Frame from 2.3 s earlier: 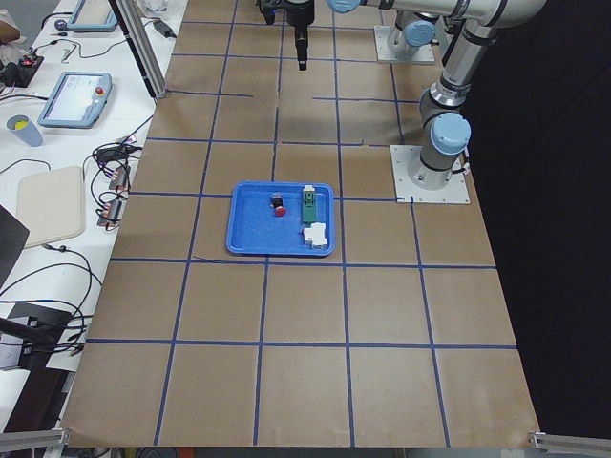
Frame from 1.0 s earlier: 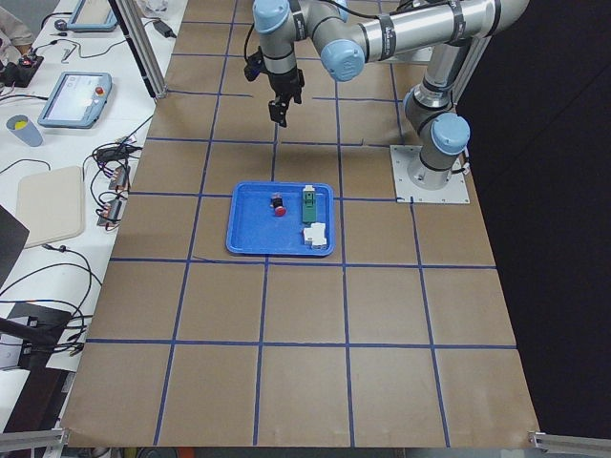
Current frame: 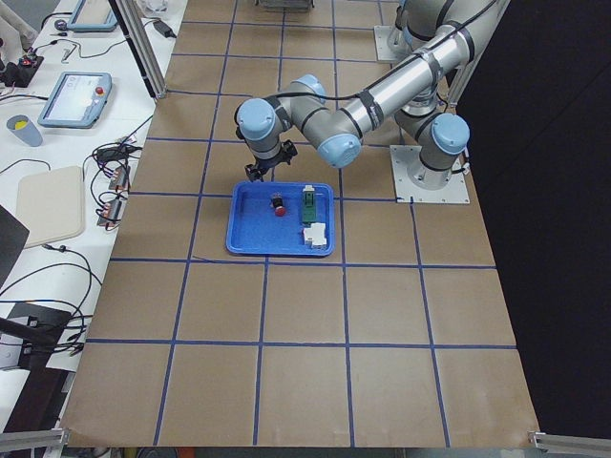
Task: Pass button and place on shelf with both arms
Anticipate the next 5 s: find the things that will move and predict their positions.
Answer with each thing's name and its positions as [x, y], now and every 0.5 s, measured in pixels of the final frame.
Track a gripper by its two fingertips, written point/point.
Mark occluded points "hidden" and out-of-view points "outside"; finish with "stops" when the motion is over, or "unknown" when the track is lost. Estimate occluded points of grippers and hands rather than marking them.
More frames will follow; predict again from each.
black two-finger gripper: [259, 180]/[289, 161] [260, 186]/[290, 176] [262, 192]/[290, 190] [265, 196]/[288, 194] [269, 199]/[286, 199] [272, 201]/[283, 201] [267, 190]/[278, 190] [262, 158]/[273, 157] [257, 96]/[267, 95] [258, 53]/[268, 51] [264, 28]/[274, 26]

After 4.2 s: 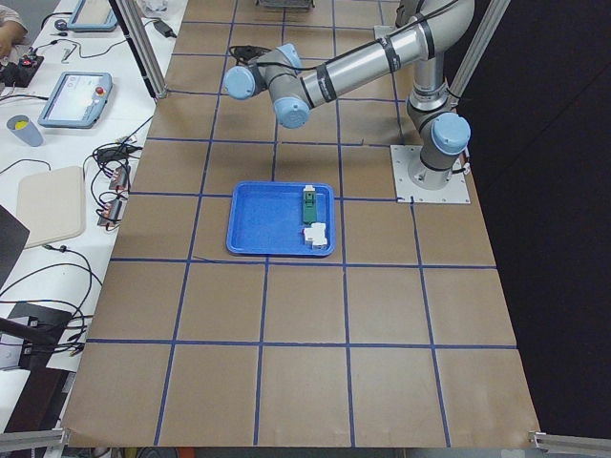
black two-finger gripper: [255, 66]/[264, 64] [261, 40]/[271, 38] [267, 15]/[277, 13] [273, 5]/[283, 4] [278, 9]/[287, 8] [278, 9]/[287, 8] [278, 9]/[288, 8] [278, 9]/[288, 8] [278, 9]/[289, 8] [276, 9]/[292, 8] [274, 9]/[295, 8]

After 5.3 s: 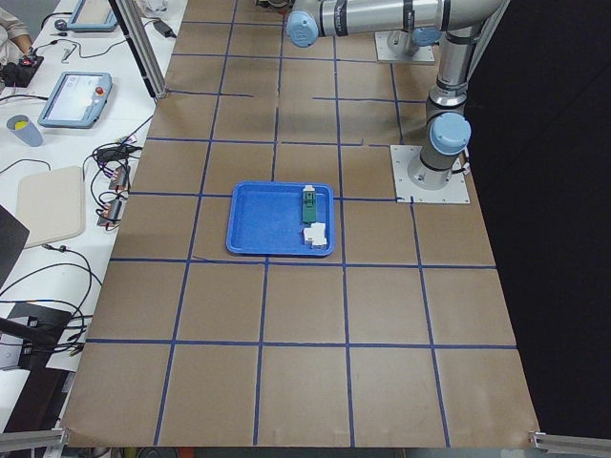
black two-finger gripper: [272, 9]/[297, 8] [271, 9]/[299, 7] [272, 21]/[298, 15] [275, 34]/[297, 23] [280, 41]/[296, 31] [286, 49]/[294, 40] [291, 56]/[294, 47] stops

